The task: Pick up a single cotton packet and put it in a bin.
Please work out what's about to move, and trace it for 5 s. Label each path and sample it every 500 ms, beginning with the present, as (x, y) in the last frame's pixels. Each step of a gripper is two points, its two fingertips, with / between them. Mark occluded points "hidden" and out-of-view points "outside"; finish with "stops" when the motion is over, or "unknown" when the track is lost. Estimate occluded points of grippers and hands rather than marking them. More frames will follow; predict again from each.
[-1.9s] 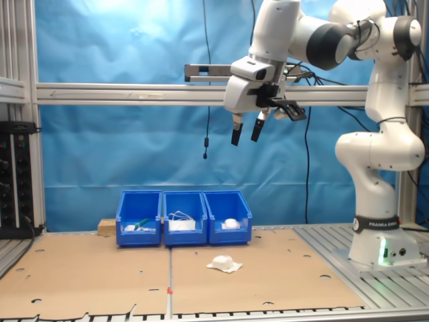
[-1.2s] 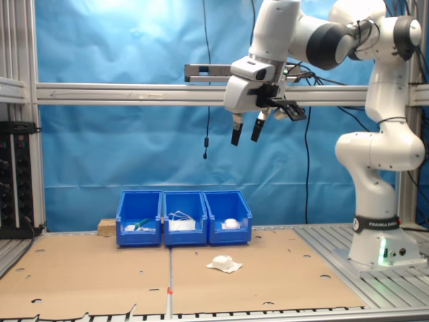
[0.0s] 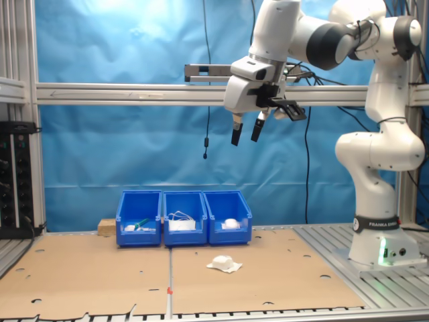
gripper: (233, 144)/(252, 140) (233, 144)/(252, 140) (233, 144)/(252, 140) (233, 144)/(252, 140) (219, 156)/(240, 151) (215, 180)/(235, 174) (218, 202)/(237, 196) (216, 225)/(234, 217) (210, 238)/(226, 231) (207, 245)/(222, 237) (210, 254)/(226, 245)

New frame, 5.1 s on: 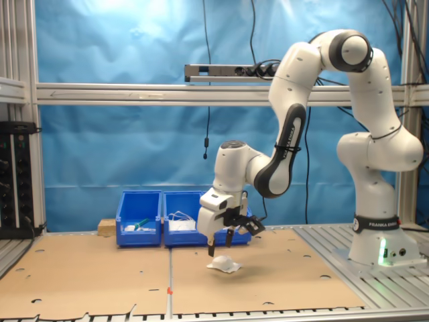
white cotton packet: (225, 264) (224, 264) (224, 264) (224, 264) (224, 264) (224, 264) (224, 264) (224, 263) (225, 261) (225, 259) (223, 255)
gripper: (211, 255)/(227, 247) (216, 265)/(232, 256) (216, 272)/(232, 262) (214, 271)/(230, 262) (214, 271)/(230, 262) (214, 271)/(230, 262) (213, 271)/(229, 262) (213, 271)/(229, 262) (218, 269)/(225, 265) (221, 267)/(223, 266) (220, 265)/(222, 264)

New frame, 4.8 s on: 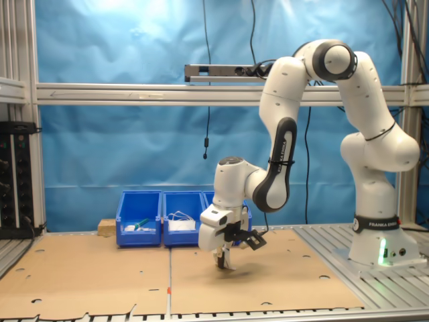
white cotton packet: (225, 259) (221, 236) (217, 199) (216, 178) (215, 170) (221, 172) (221, 172) (222, 172) (223, 176) (225, 197) (227, 218)
gripper: (221, 267)/(223, 266) (216, 250)/(219, 249) (212, 207)/(214, 207) (214, 186)/(217, 186) (213, 178)/(215, 178) (217, 179)/(220, 179) (218, 179)/(221, 179) (218, 180)/(221, 180) (219, 180)/(223, 179) (216, 180)/(226, 179) (211, 180)/(231, 179)

